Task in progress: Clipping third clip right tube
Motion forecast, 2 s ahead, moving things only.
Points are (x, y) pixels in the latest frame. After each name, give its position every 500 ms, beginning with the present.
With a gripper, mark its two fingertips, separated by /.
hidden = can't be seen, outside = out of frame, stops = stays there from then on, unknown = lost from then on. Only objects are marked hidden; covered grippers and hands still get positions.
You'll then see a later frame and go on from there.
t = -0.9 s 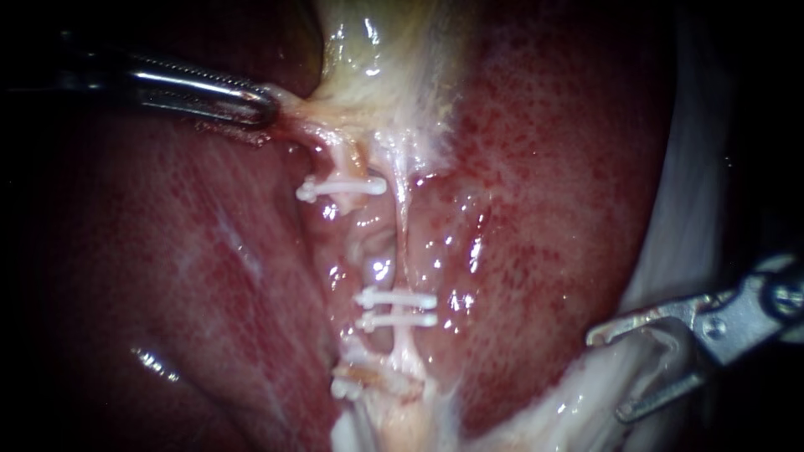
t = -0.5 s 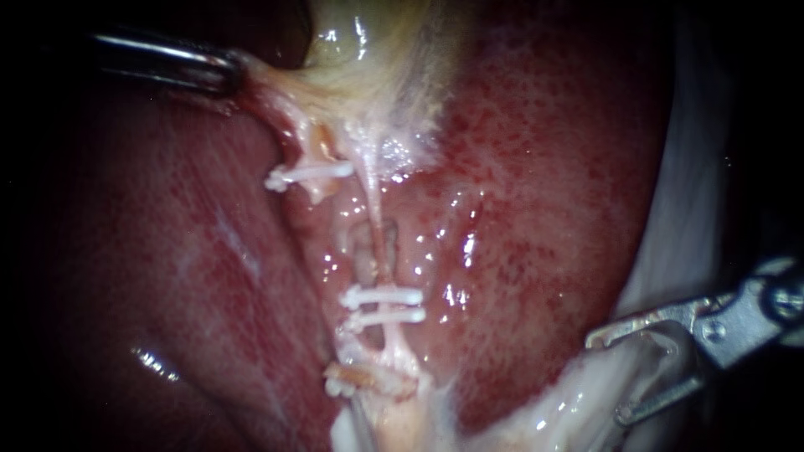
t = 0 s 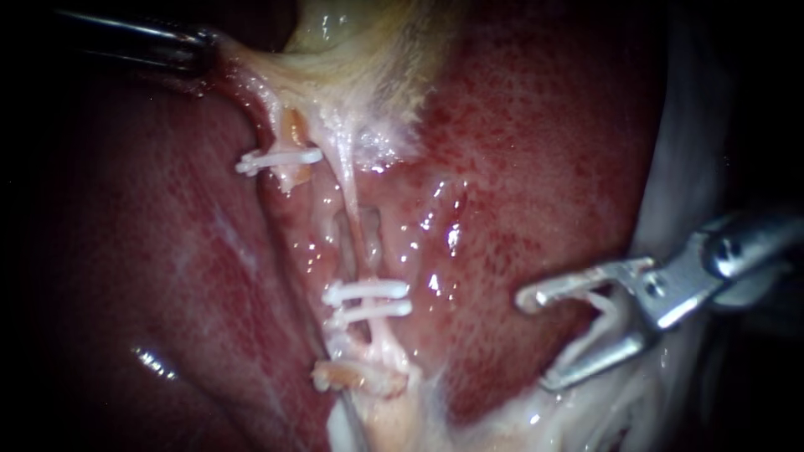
white surgical clip: (582, 324) (443, 255) (419, 243) (394, 232) (374, 222)
right gripper: (519, 299)/(548, 383) (392, 231)/(393, 301) (366, 221)/(370, 285) (340, 211)/(347, 269) (319, 203)/(328, 256)

